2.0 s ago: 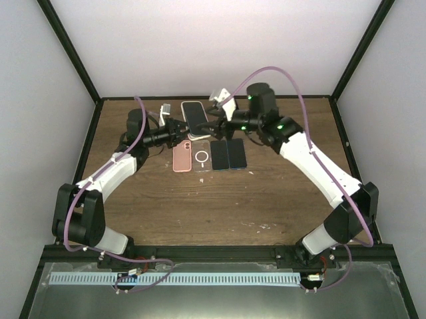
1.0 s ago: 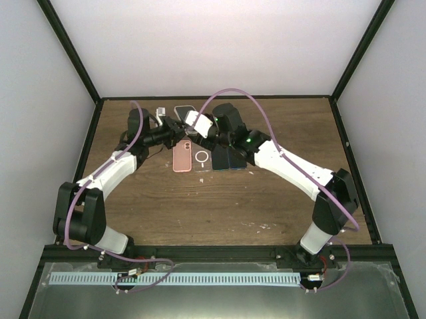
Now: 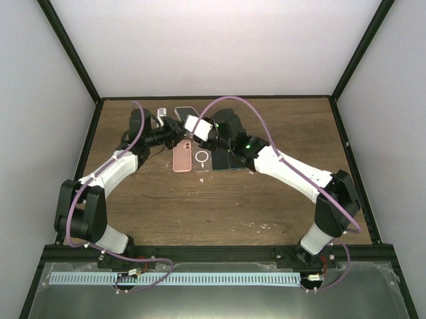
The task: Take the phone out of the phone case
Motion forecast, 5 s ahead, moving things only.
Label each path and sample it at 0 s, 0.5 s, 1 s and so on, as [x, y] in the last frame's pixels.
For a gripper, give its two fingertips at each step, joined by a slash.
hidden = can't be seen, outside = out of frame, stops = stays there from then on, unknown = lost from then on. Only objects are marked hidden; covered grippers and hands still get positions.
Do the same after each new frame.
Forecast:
black smartphone: [190, 121] [194, 117] [199, 110] [218, 101] [245, 120] [248, 119] [242, 113] [219, 116] [192, 119] [189, 118] [187, 117]
beige phone case: [190, 122] [193, 117] [184, 120] [172, 125] [158, 144] [161, 154] stops
robot's left gripper: [193, 128]/[193, 126] [194, 123]/[194, 122] [191, 129]/[191, 128] [169, 132]/[170, 132] [154, 154]/[155, 154] [157, 159]/[158, 159] [144, 162]/[157, 156] [143, 121]/[158, 116] [174, 117]/[177, 107] [180, 115]/[180, 113] [178, 111]/[178, 110]
robot's right gripper: [194, 130]/[198, 120] [194, 122]/[195, 119] [199, 117]/[200, 115] [222, 105]/[223, 103] [252, 125]/[253, 123] [252, 123]/[254, 121] [242, 118]/[243, 116] [208, 123]/[209, 121] [189, 129]/[189, 128] [189, 133]/[190, 128] [201, 150]/[206, 130]

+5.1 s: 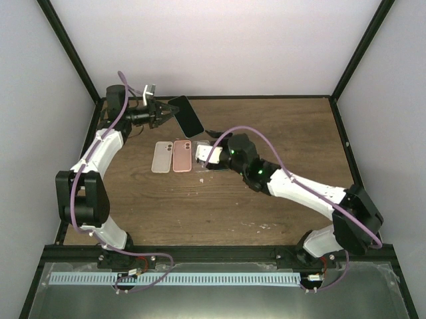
black smartphone: [186, 116] [191, 118] [206, 125] [222, 129] [248, 139] [257, 151] [252, 151] stops
robot's left gripper: [178, 111]/[178, 110] [186, 111]/[186, 111] [201, 122]/[202, 122] [191, 116]/[198, 123] [167, 114]/[181, 121] [165, 118]/[180, 126] [164, 123]/[179, 129] [130, 125]/[148, 122] [117, 152]/[139, 148] [127, 155]/[149, 156] [126, 142]/[149, 143]
robot's right gripper: [202, 151]/[208, 130] [213, 134]/[220, 116] [213, 135]/[214, 133] [230, 131]/[230, 131] [261, 148]/[262, 148] [260, 150]/[261, 150] [253, 153]/[257, 155] [257, 151]/[272, 151] [273, 149]/[295, 145] [276, 153]/[300, 148] [275, 153]/[299, 147]

